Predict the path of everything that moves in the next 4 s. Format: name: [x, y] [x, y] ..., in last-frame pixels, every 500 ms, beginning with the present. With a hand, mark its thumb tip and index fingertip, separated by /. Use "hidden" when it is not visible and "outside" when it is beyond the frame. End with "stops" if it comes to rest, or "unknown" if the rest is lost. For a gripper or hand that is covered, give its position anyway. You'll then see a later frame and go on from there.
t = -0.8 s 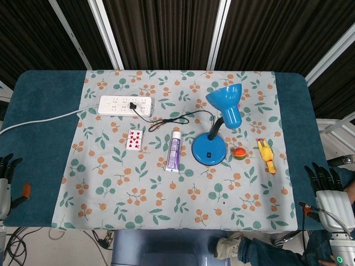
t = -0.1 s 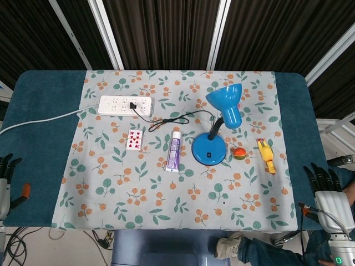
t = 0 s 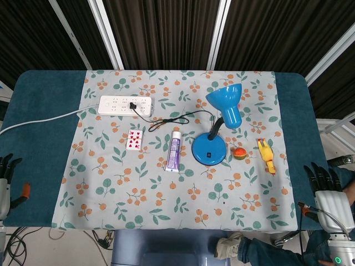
right robot hand: [301, 205]/[305, 166] [291, 208]/[292, 171] [254, 194]/[250, 163] [227, 183]/[218, 157] [218, 179]/[208, 155] [217, 177]/[208, 155] [217, 177]/[208, 155] [221, 173]/[213, 151] [247, 184]/[239, 154]

